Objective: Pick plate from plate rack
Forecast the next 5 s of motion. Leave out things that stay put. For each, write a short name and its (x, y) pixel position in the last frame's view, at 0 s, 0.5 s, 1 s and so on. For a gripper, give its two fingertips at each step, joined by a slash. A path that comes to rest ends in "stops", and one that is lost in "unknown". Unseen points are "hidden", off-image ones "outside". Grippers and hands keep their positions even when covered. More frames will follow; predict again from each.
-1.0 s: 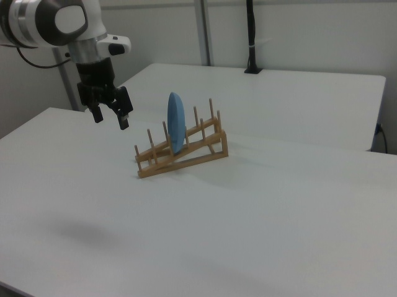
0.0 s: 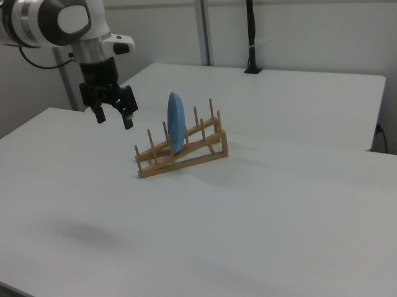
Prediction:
blue plate: (176, 123) (176, 123) (176, 123) (176, 123) (176, 120) (174, 105) (172, 90) (145, 121) (118, 153) (106, 180) (101, 205)
gripper: (129, 127)/(104, 122) (162, 108)/(136, 107) (180, 106)/(164, 110) (182, 110)/(173, 112) (182, 110)/(178, 111) (184, 100)/(181, 101) (181, 81)/(180, 81) (167, 93)/(166, 93) (145, 133)/(143, 134) (132, 185)/(130, 186) (134, 209)/(127, 210)

